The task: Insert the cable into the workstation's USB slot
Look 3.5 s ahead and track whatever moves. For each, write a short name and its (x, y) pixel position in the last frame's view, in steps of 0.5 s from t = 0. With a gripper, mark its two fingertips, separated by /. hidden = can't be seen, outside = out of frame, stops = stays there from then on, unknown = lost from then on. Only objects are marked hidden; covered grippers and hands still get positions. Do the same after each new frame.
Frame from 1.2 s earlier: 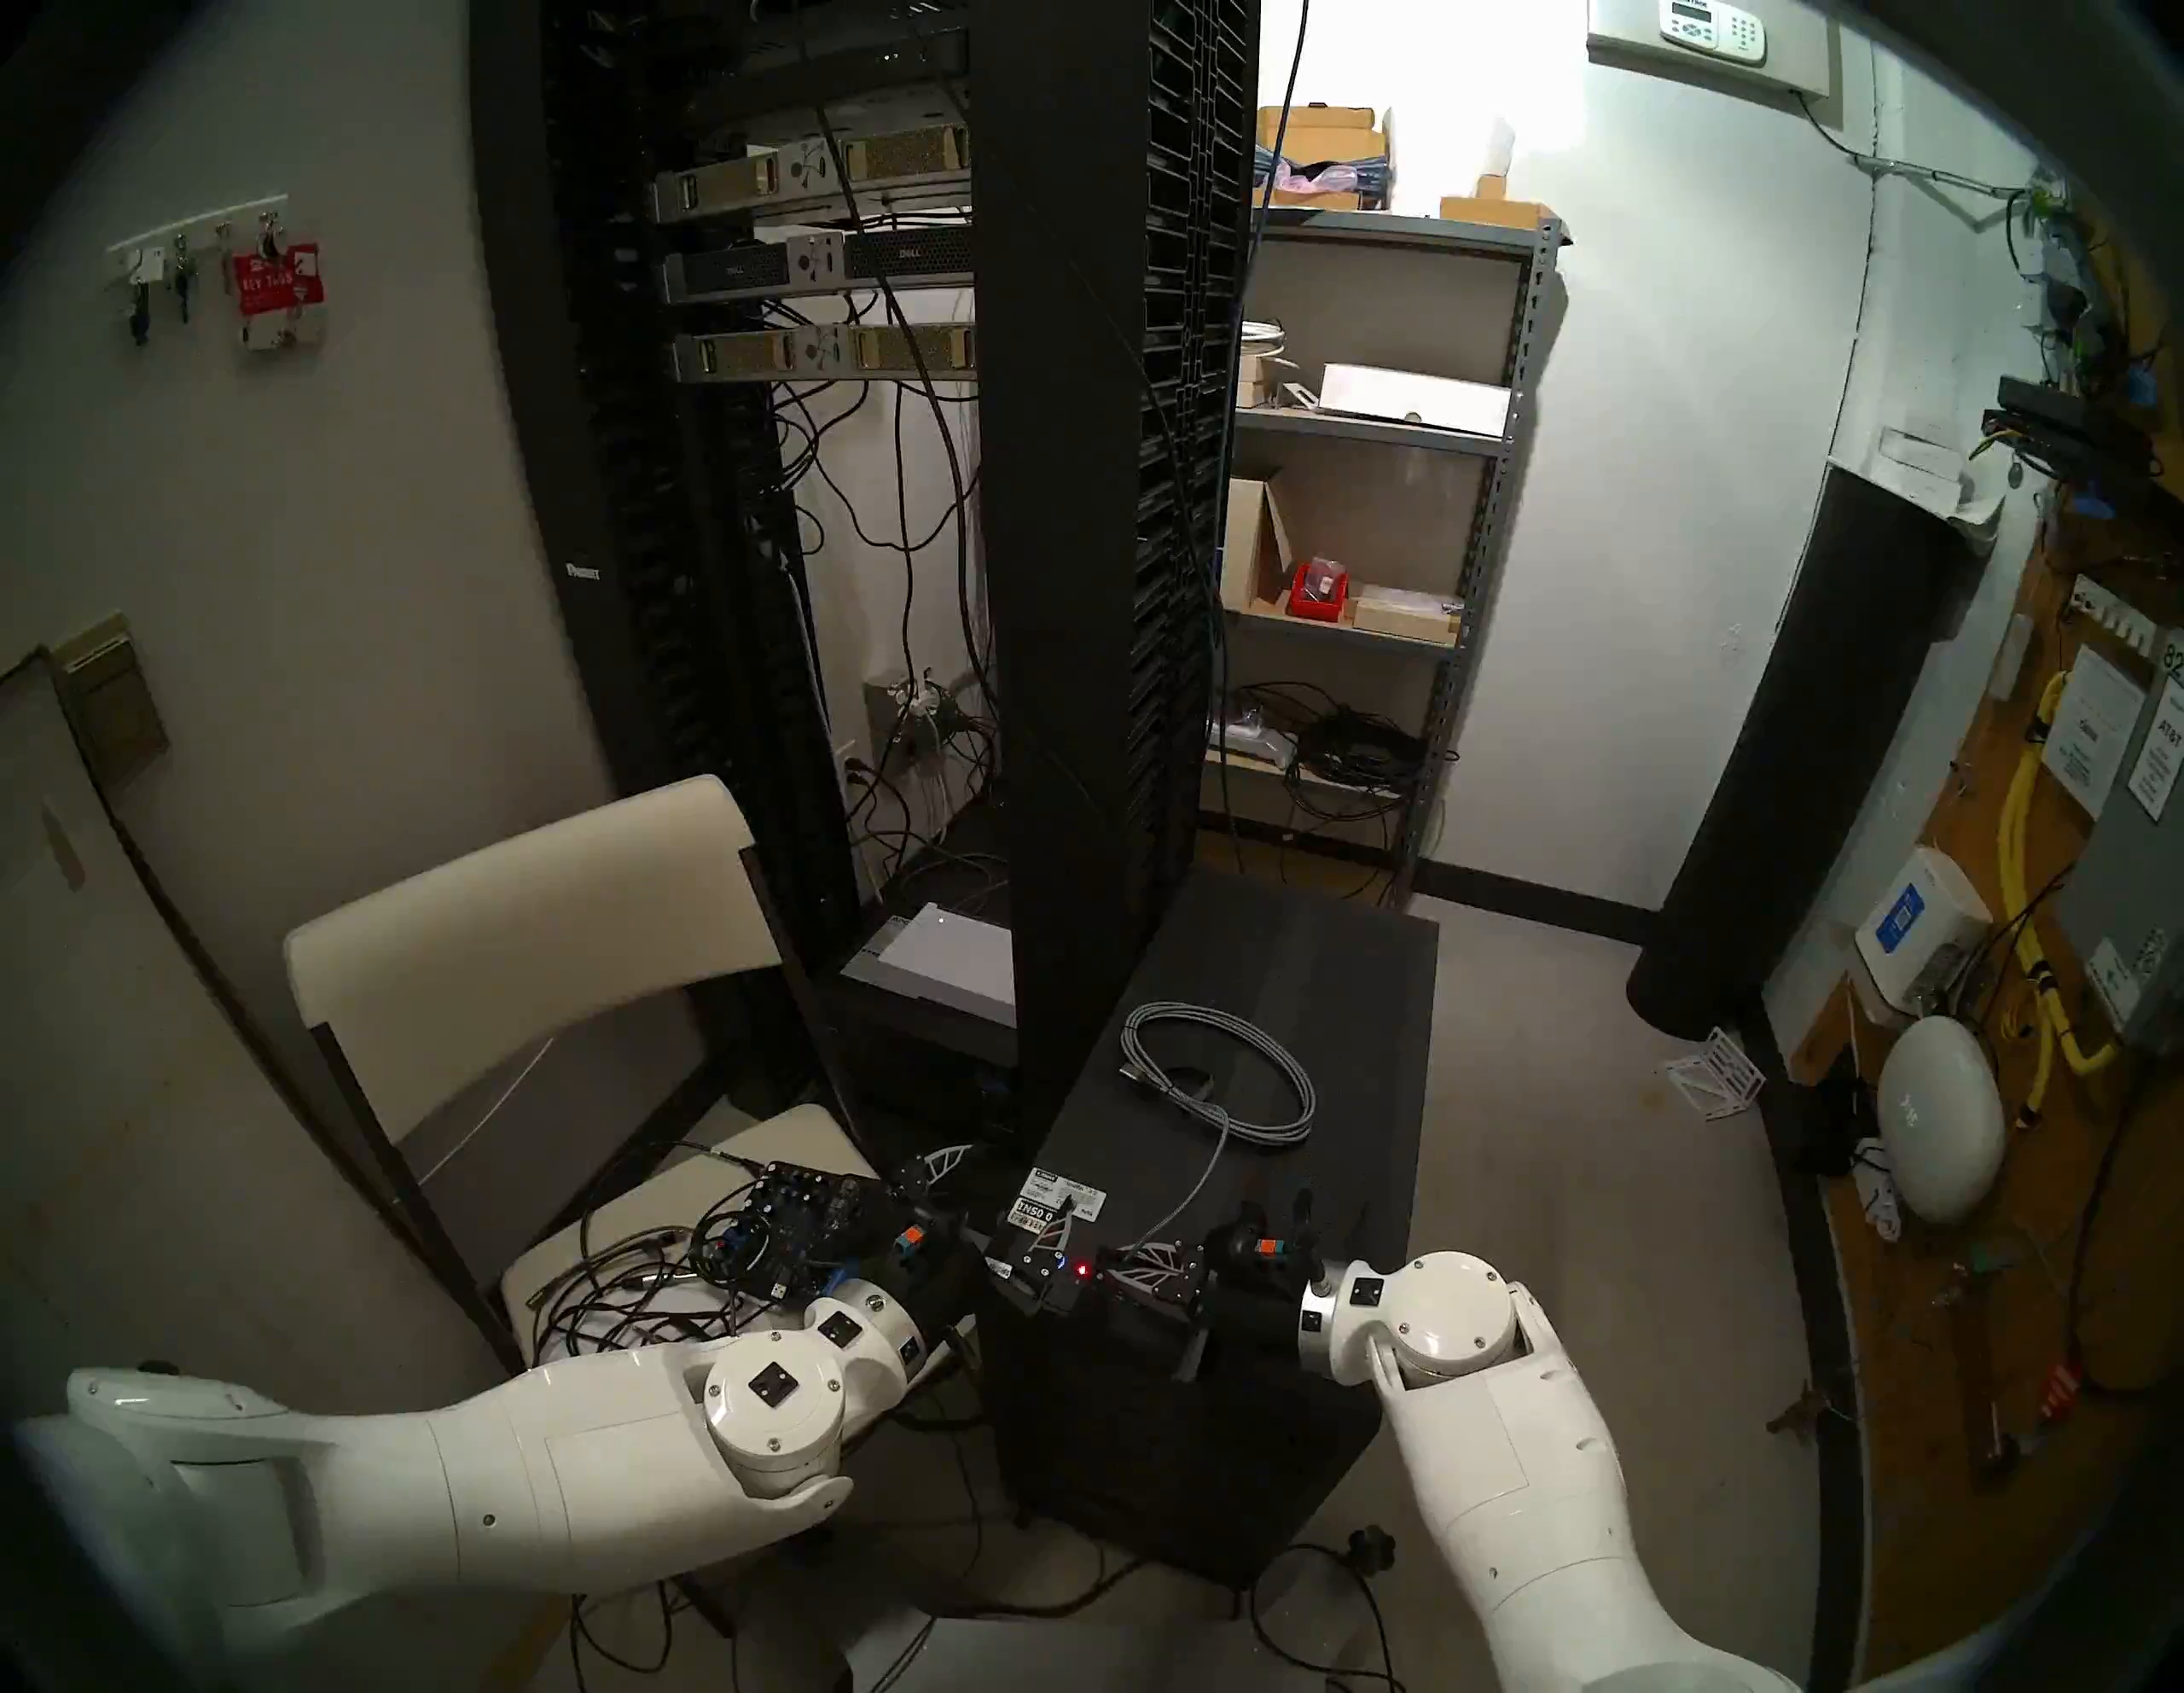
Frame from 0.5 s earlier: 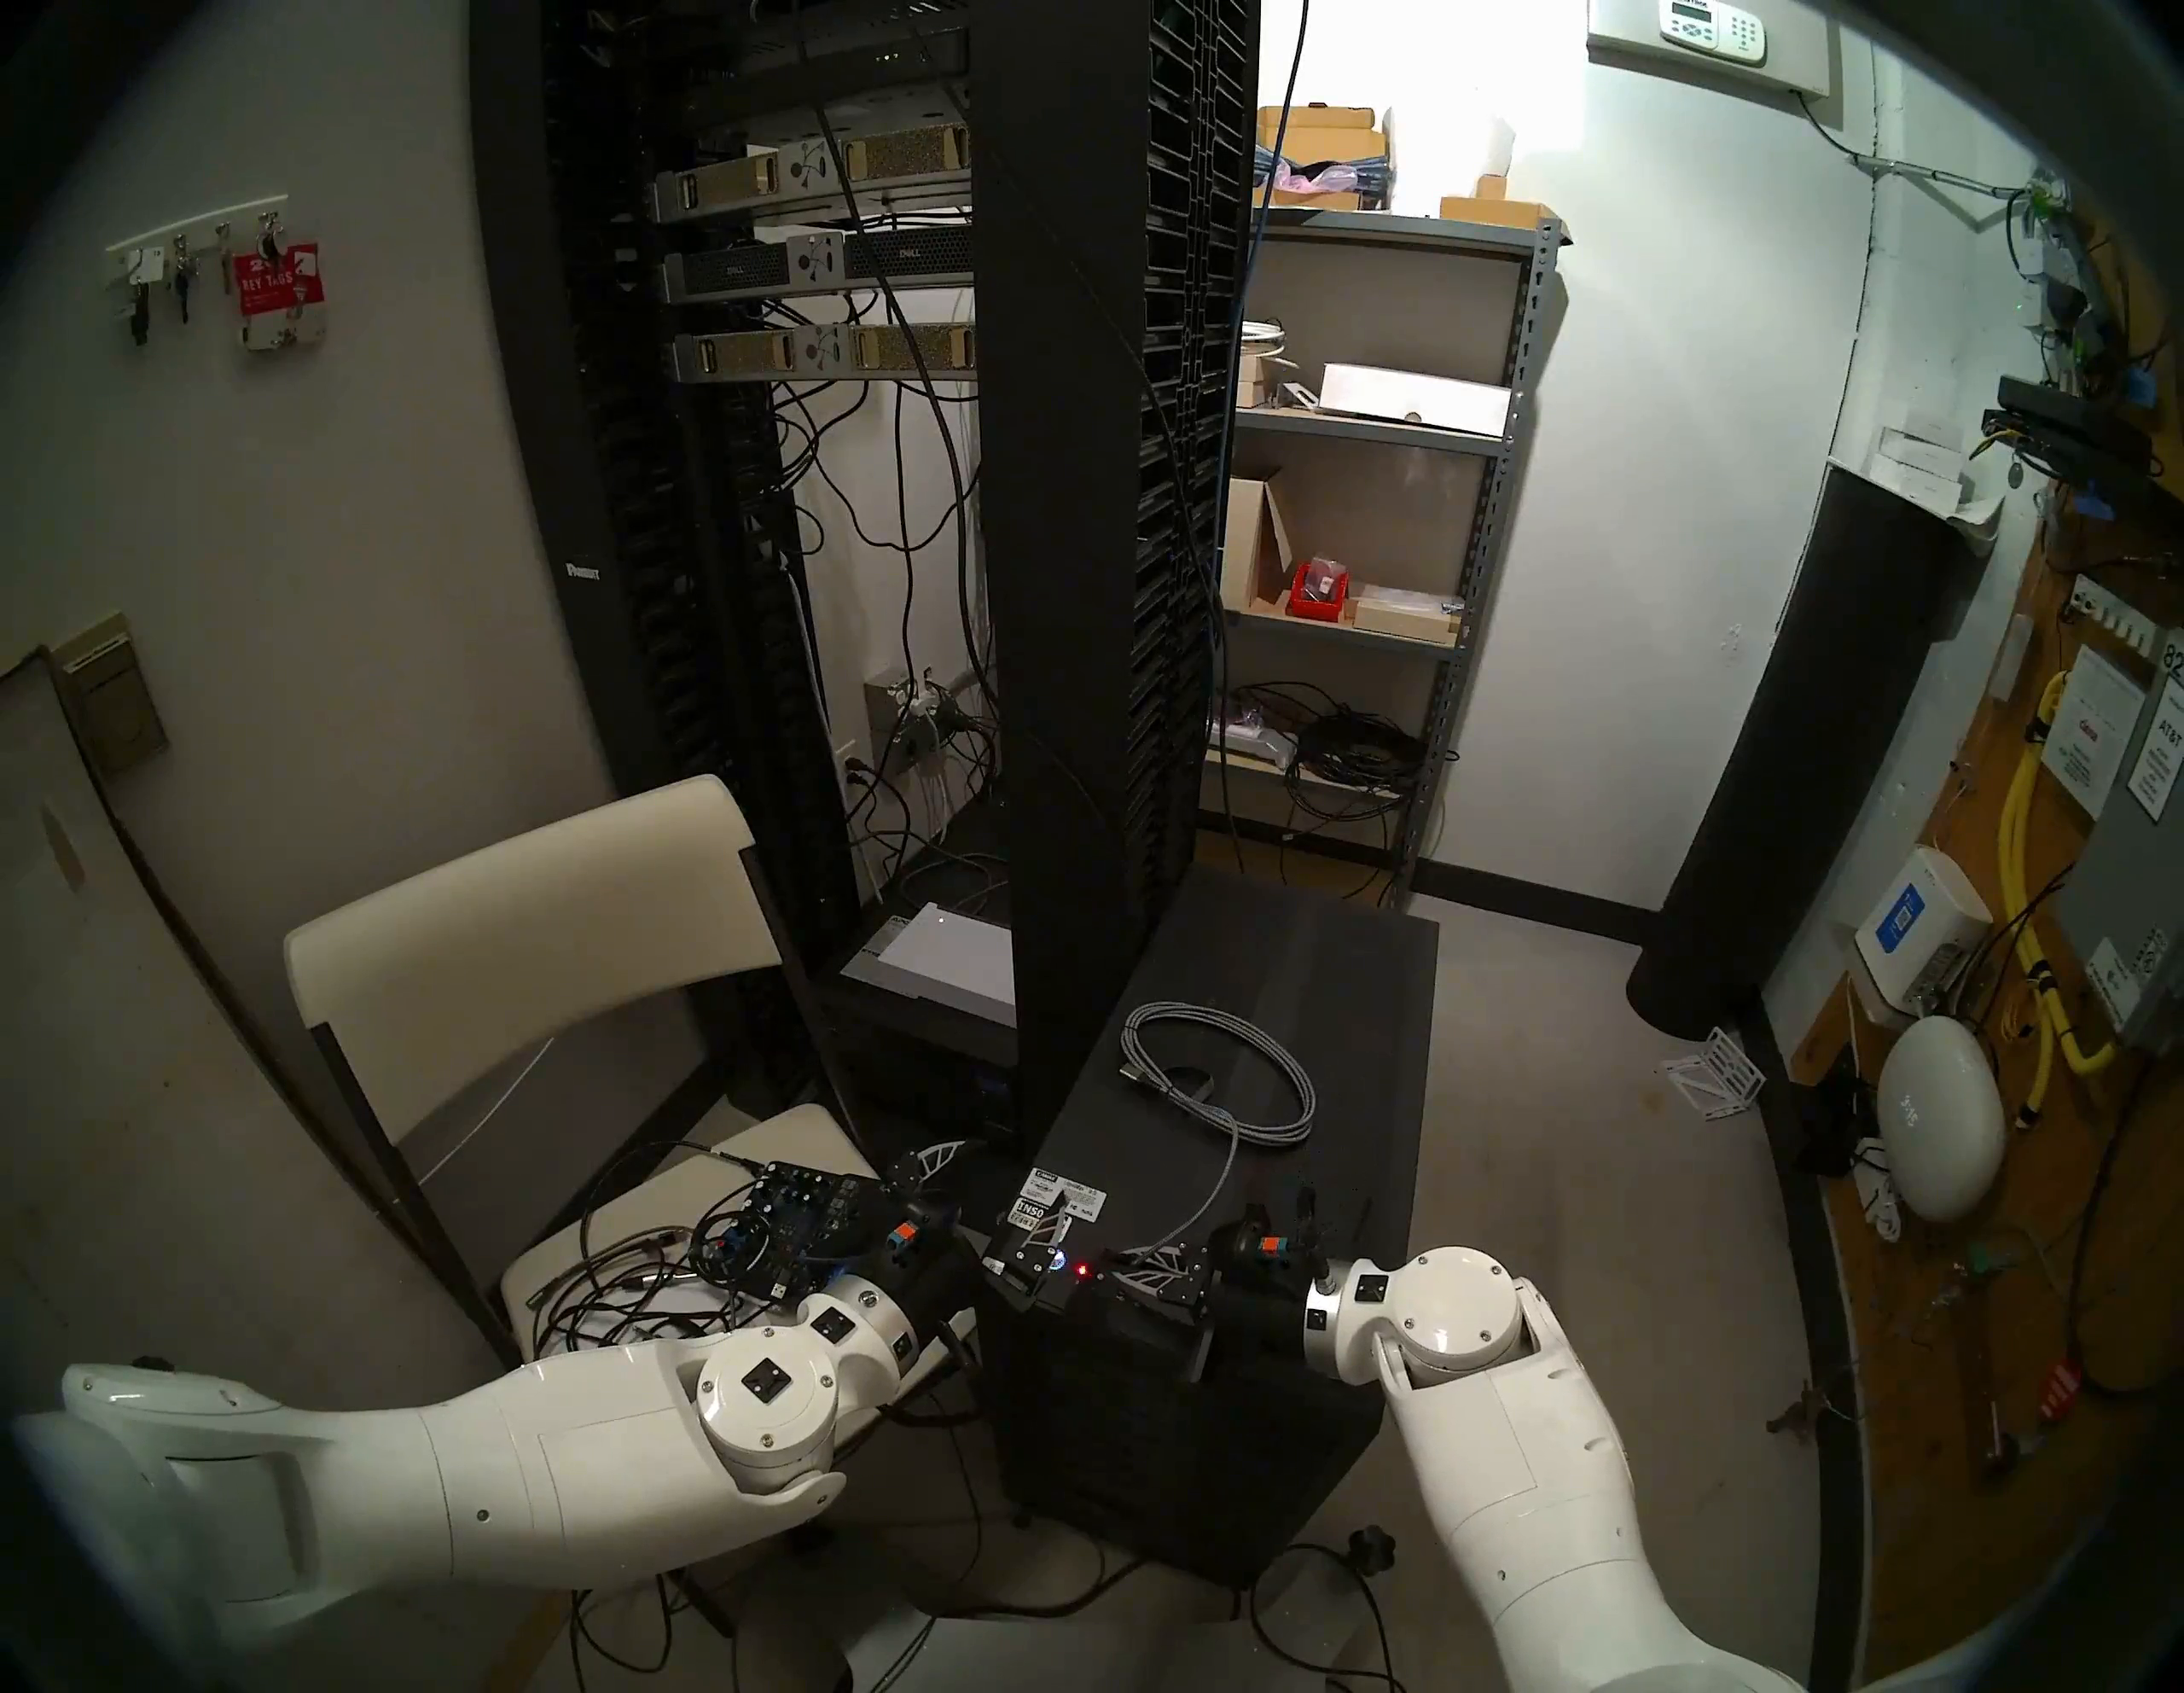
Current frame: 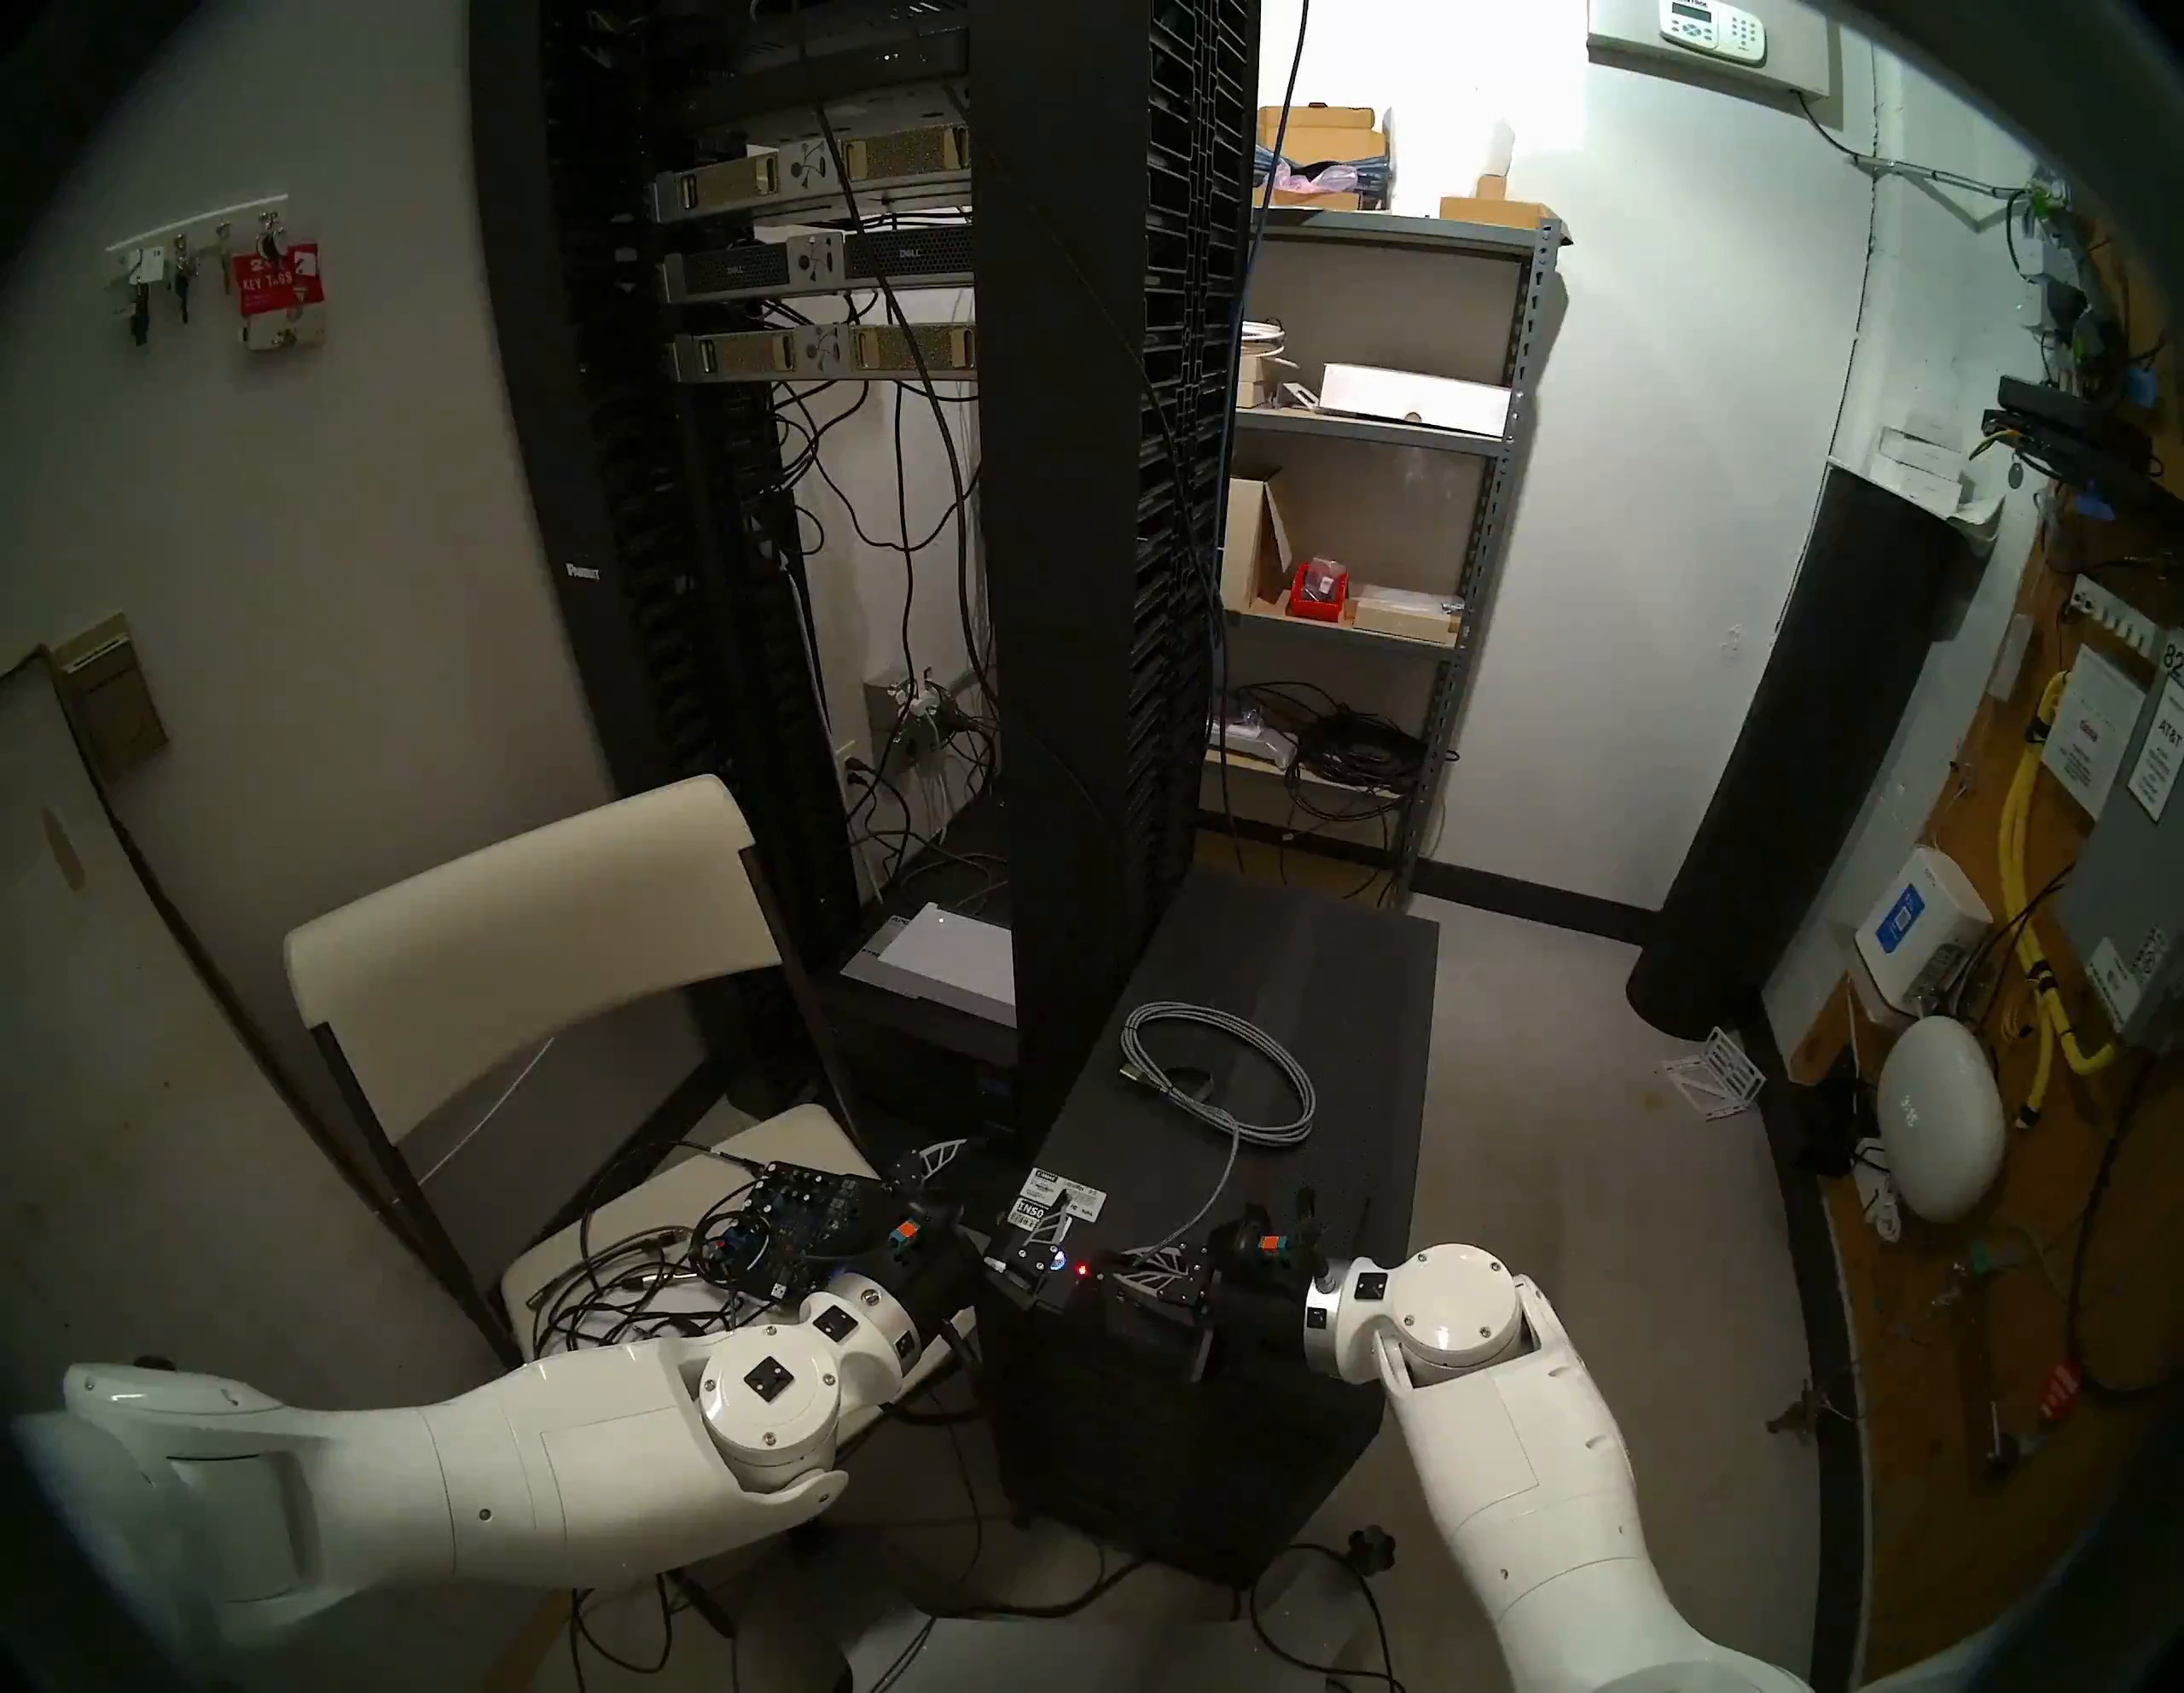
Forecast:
robot's right gripper: (1112, 1266)/(1110, 1269) (1112, 1266)/(1111, 1269) (1113, 1268)/(1112, 1272) (1127, 1271)/(1114, 1295) (1169, 1295)/(1147, 1335) (1220, 1290)/(1190, 1336) (1253, 1257)/(1220, 1301) (1278, 1240)/(1242, 1286)

